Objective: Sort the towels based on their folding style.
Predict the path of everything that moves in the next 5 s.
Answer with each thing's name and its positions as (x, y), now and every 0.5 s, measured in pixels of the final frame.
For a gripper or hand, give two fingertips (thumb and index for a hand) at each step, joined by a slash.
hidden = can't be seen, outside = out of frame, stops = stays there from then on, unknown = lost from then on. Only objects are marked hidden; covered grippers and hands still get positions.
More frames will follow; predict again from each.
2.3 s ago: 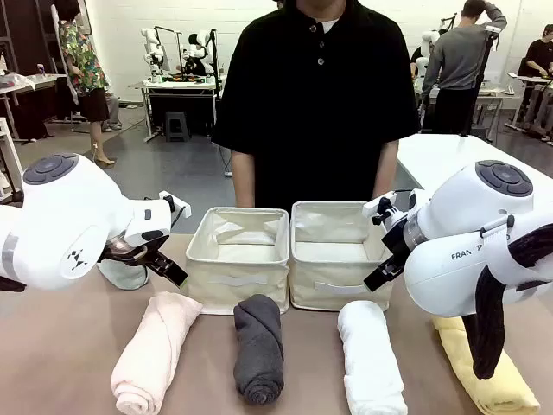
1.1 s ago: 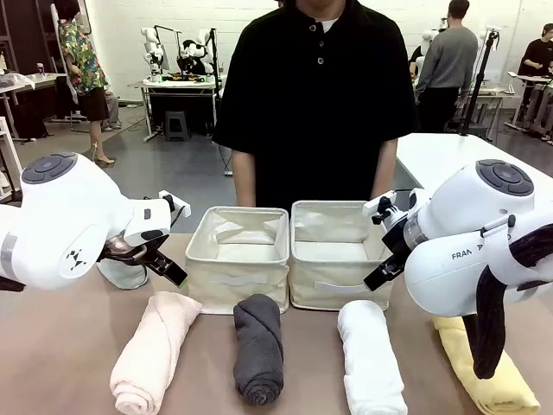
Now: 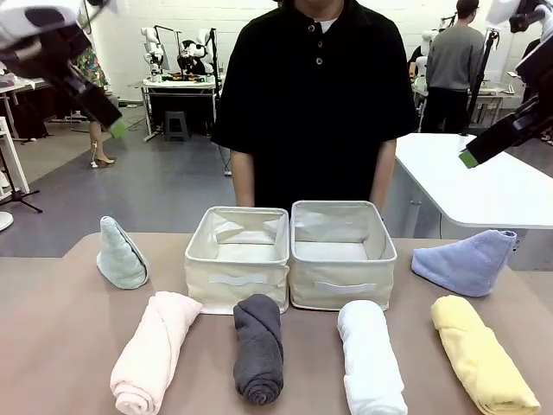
pink rolled towel: (156, 352) (156, 352) (156, 352) (156, 352) (156, 352) (156, 352) (156, 352) (151, 356) (235, 279) (323, 205) (328, 224)
hand on the left: outside outside outside outside outside (276, 178)/(277, 195) (212, 285)/(185, 299) (180, 343)/(132, 364) (250, 268)/(235, 281) (325, 190)/(346, 194) (334, 212)/(355, 218)
robot's left gripper: (120, 135)/(85, 105) (119, 138)/(85, 108) (117, 141)/(104, 121) (4, 117)/(35, 115) outside outside outside outside outside outside/(11, 132) (67, 198)/(66, 194)
robot's right gripper: (515, 136)/(463, 163) (518, 135)/(466, 162) (505, 152)/(479, 166) outside outside outside outside stops

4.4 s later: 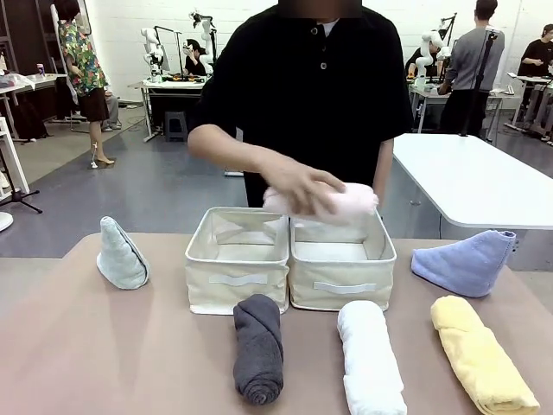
pink rolled towel: (321, 201) (327, 220) (332, 239) stops
mint triangular folded towel: (122, 257) (122, 257) (122, 257) (122, 257) (122, 257) (122, 257) (122, 257) (122, 257) (122, 257) (117, 256) (88, 247)
hand on the left: (323, 186)/(345, 189) (333, 207)/(353, 213) (342, 229)/(361, 237) (298, 181)/(293, 189) outside outside outside outside (283, 185)/(279, 195) (285, 257)/(267, 280) (281, 331)/(248, 366)
robot's left gripper: outside (46, 192)/(52, 183) (115, 194)/(93, 188) (112, 192)/(88, 181) (113, 193)/(88, 184) (113, 217)/(69, 217) (126, 225)/(82, 227) (126, 239)/(107, 240) (121, 237)/(114, 237) (120, 237)/(112, 238) (78, 218)/(69, 218)

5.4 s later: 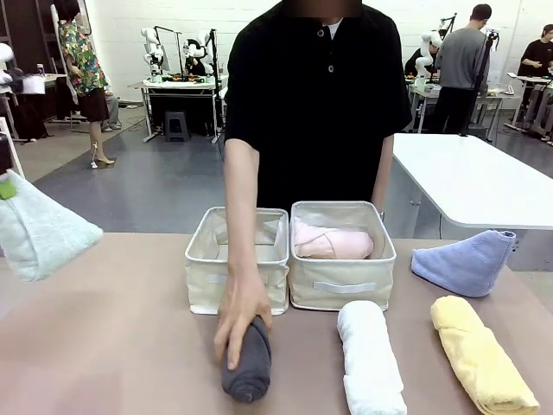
dark gray rolled towel: (247, 349) (271, 262) (334, 235) (336, 259) stops
mint triangular folded towel: (41, 230) (40, 227) (60, 226) (95, 228) (108, 217) (146, 189) (201, 192) (231, 215) (227, 241) (228, 253) (227, 259)
hand on the left: (270, 333)/(232, 368) (290, 247)/(271, 265) (346, 223)/(364, 236) (335, 234)/(350, 246) (304, 189)/(313, 194) outside outside outside outside outside outside
robot's left gripper: (10, 196)/(4, 195) (4, 193)/outside (23, 192)/(22, 189) (64, 192)/(69, 187) (73, 190)/(78, 185) (111, 151)/(115, 146) (193, 159)/(196, 154) (214, 183)/(217, 179) (211, 211)/(214, 207) (216, 230)/(219, 226) (214, 248)/(218, 245)

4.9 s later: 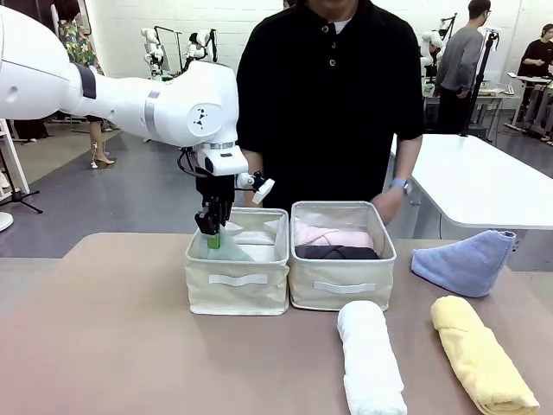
white rolled towel: (371, 360) (371, 360) (372, 362) (377, 339) (377, 295) (359, 284) (342, 272) stops
mint triangular folded towel: (227, 259) (227, 260) (226, 257) (223, 251) stops
hand on the right: (365, 210)/(370, 224) (359, 216)/(368, 232) (339, 311)/(368, 340) (350, 324)/(385, 346) (355, 274)/(391, 283) (344, 268)/(365, 278) (334, 261)/(339, 273) (341, 238)/(349, 246) (364, 214)/(368, 226) outside outside
robot's left gripper: (215, 245)/(219, 242) (210, 255)/(224, 238) (210, 255)/(225, 237) (209, 255)/(225, 236) (157, 213)/(178, 189) (23, 233)/(52, 201) (22, 231)/(52, 199) (6, 202)/(43, 176) outside outside outside

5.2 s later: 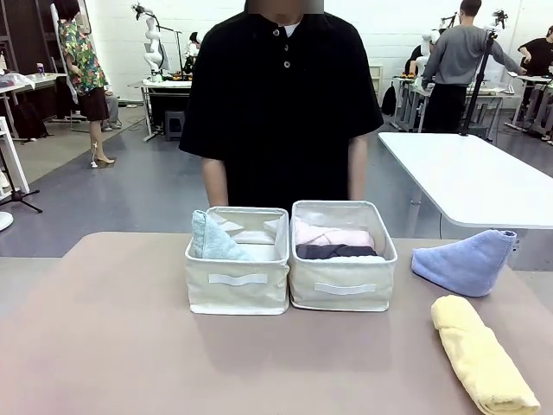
yellow rolled towel: (482, 356) (482, 356) (482, 356) (484, 355) (487, 353) (431, 281) (361, 211) (335, 218) (336, 225) stops
hand on the right: outside (352, 198)/(359, 205) (381, 207)/(393, 220) (415, 246)/(441, 264) (439, 303)/(482, 320) (418, 255)/(447, 269) (374, 189)/(374, 201) (348, 199)/(335, 211) (340, 199)/(341, 214) (335, 200)/(345, 215) outside
robot's right gripper: outside (493, 217)/(520, 237) (467, 250)/(489, 277) outside outside outside (534, 184)/(549, 210) (502, 195)/(511, 222) (519, 187)/(510, 212) (527, 215)/(501, 235) (515, 221)/(494, 238)

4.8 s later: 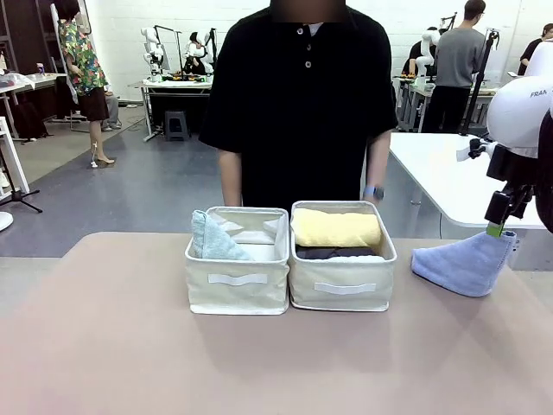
blue triangular folded towel: (467, 264) (467, 264) (467, 265) (470, 261) (487, 240) (504, 219) (517, 200) (494, 186) (394, 150) (301, 155) (262, 164)
robot's right gripper: (517, 220)/(493, 237) (508, 232)/(490, 249) (489, 252)/(482, 258) (486, 253)/(486, 254) (488, 251)/(485, 254) (543, 182)/(540, 186) outside outside (426, 111)/(424, 115) (325, 127)/(323, 130) (285, 138)/(282, 142)

